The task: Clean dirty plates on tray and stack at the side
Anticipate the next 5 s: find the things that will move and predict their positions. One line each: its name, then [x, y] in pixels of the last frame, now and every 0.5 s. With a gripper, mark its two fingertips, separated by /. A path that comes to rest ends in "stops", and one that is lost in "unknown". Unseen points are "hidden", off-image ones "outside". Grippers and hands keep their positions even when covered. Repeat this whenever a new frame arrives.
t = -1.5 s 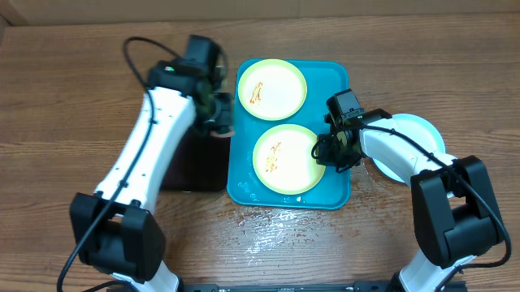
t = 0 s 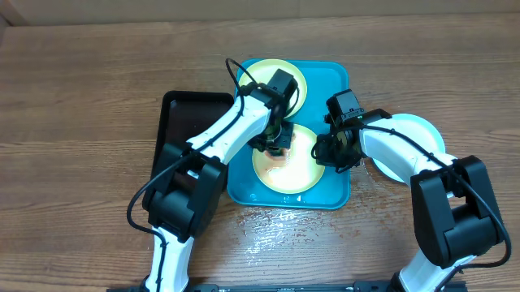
yellow plate: [288, 159] [287, 158] [286, 156] [287, 156] [288, 157] [288, 157] [288, 157] [264, 140] [240, 124] [216, 107] [205, 106]
green and orange sponge: [276, 152] [271, 151] [265, 150] [286, 157] [273, 170] [262, 162] [233, 131] [219, 141] [204, 151] [190, 161] [190, 161]
robot's left gripper: [281, 148]/[281, 148] [272, 172]/[272, 172] [249, 151]/[249, 151] [297, 147]/[297, 147] [270, 169]/[271, 169] [253, 158]/[253, 158] [224, 123]/[225, 123] [184, 152]/[185, 152] [162, 144]/[201, 135] [133, 108]/[179, 92] [131, 115]/[178, 100]
robot's right gripper: [324, 161]/[325, 161] [325, 161]/[325, 161] [321, 162]/[321, 162] [324, 162]/[324, 162] [324, 162]/[324, 162] [324, 162]/[324, 162] [324, 162]/[324, 162] [324, 161]/[324, 161] [329, 137]/[329, 137] [259, 94]/[259, 94] [244, 95]/[244, 95]

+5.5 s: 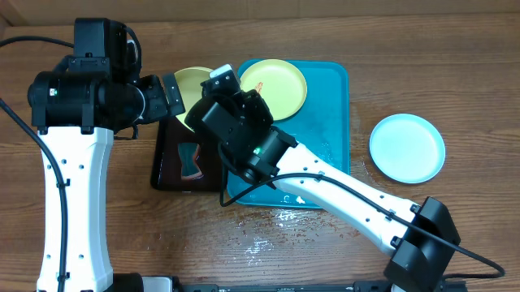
yellow plate: [206, 103] [207, 114] [204, 118] [209, 113] [212, 111] [227, 111] [320, 77] [403, 135] [408, 148] stops
robot's right gripper: [246, 95]/[246, 95] [247, 109]/[247, 109] [241, 115]/[241, 115] [244, 112]/[244, 112] [249, 108]/[249, 108] [265, 110]/[265, 110] [371, 92]/[371, 92] [432, 161]/[432, 161] [416, 139]/[431, 151] [319, 86]/[337, 86] [302, 90]/[317, 89]

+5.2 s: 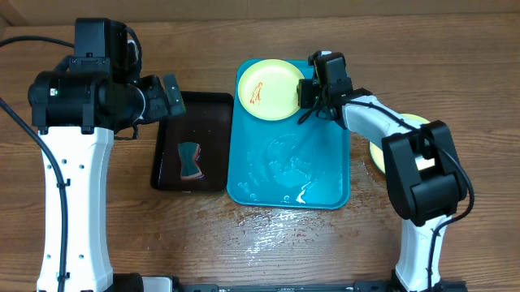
yellow plate: [272, 89] [280, 106] [284, 131] [288, 158] stops
green and orange sponge: [190, 161] [190, 161] [190, 161] [190, 161] [190, 161] [190, 163] [186, 147] [181, 130] [204, 125] [252, 130] [290, 162]
robot's left gripper: [131, 115]/[178, 100] [131, 115]/[178, 100] [131, 115]/[178, 100] [142, 124]/[187, 110] [174, 159]/[196, 153] [190, 168]/[191, 168] [185, 143]/[185, 143] [174, 127]/[174, 127] [197, 119]/[197, 119] [262, 126]/[263, 126] [283, 160]/[283, 160]
robot's right gripper: [300, 90]/[314, 90] [313, 104]/[313, 104] [338, 140]/[338, 140] [324, 164]/[328, 165] [326, 150]/[334, 150] [331, 145]/[343, 146] [340, 141]/[352, 144] [321, 155]/[333, 155] [323, 161]/[323, 161] stops

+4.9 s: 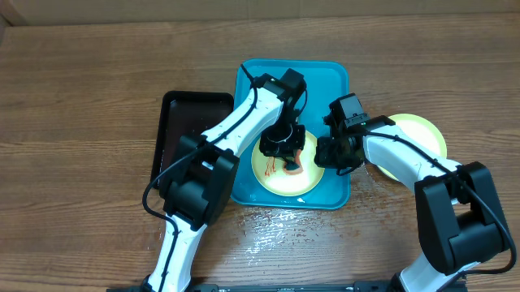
yellow plate: [288, 161] [288, 161] [288, 161] [287, 161] [284, 159] [288, 161] [284, 161] [284, 161] [286, 162] [289, 163] [258, 125]
green and orange sponge: [293, 163] [276, 160] [288, 165] [267, 170] [260, 159] [307, 167] [271, 166] [234, 151] [203, 136] [196, 156] [193, 164]
robot's left gripper: [291, 160]/[291, 160] [260, 155]/[260, 155] [301, 162]/[301, 162] [264, 168]/[264, 168] [256, 156]/[256, 156] [308, 169]/[309, 169] [258, 167]/[259, 167] [254, 153]/[254, 153] [192, 131]/[193, 131] [178, 170]/[203, 163] [118, 130]/[158, 106]
robot's right gripper: [322, 161]/[323, 161] [322, 161]/[322, 161] [322, 162]/[323, 162] [322, 162]/[322, 162] [320, 163]/[320, 163] [323, 163]/[323, 163] [323, 162]/[323, 162] [320, 163]/[320, 163] [321, 163]/[321, 163] [323, 165]/[323, 165] [310, 108]/[310, 108]

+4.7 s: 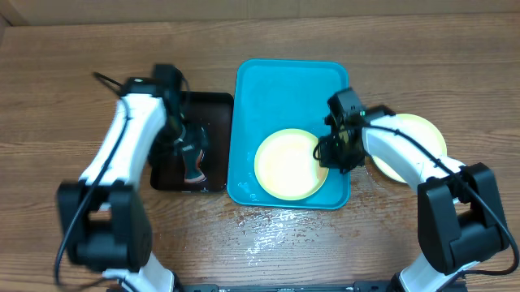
yellow plate: [291, 164] [236, 99] [215, 101] [194, 103] [186, 105] [187, 105] [188, 104] [188, 104] [188, 106] [200, 103] [246, 87]
robot's left gripper: [165, 160]/[201, 147] [104, 131]/[145, 105] [101, 146]/[143, 119] stops
robot's right gripper: [327, 161]/[327, 161] [272, 86]/[272, 86] [239, 105]/[239, 105] [231, 93]/[231, 92] [228, 98]/[228, 98] [228, 98]/[228, 98] [233, 95]/[233, 95] [250, 88]/[250, 88] [228, 104]/[228, 104] [231, 103]/[231, 103] [279, 82]/[279, 82]

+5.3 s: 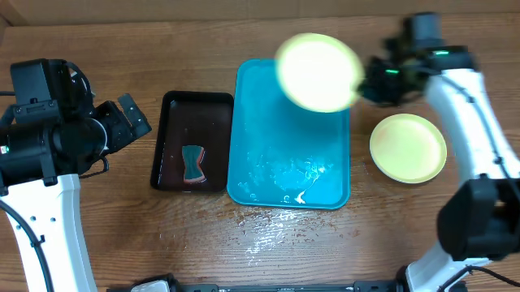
yellow plate: [319, 72] [399, 127] [408, 148] stops
robot's left gripper: [101, 146]/[143, 118] [101, 146]/[143, 118] [101, 146]/[143, 118] [101, 146]/[143, 118] [101, 146]/[143, 118] [100, 146]/[143, 118] [100, 146]/[143, 118] [100, 146]/[143, 118] [100, 146]/[143, 118] [104, 145]/[147, 118] [102, 103]/[156, 90]
robot's right gripper: [363, 93]/[363, 93] [430, 155]/[430, 155] [428, 171]/[439, 185] [374, 140]/[409, 146] [364, 159]/[402, 157] [381, 162]/[427, 155] [369, 175]/[411, 171] [371, 166]/[413, 161] stops

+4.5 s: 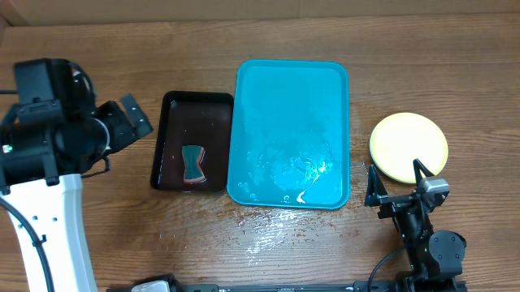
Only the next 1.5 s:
robot's left gripper: [104, 145]/[147, 118] [102, 103]/[156, 90] [117, 152]/[169, 149] [137, 164]/[182, 163]

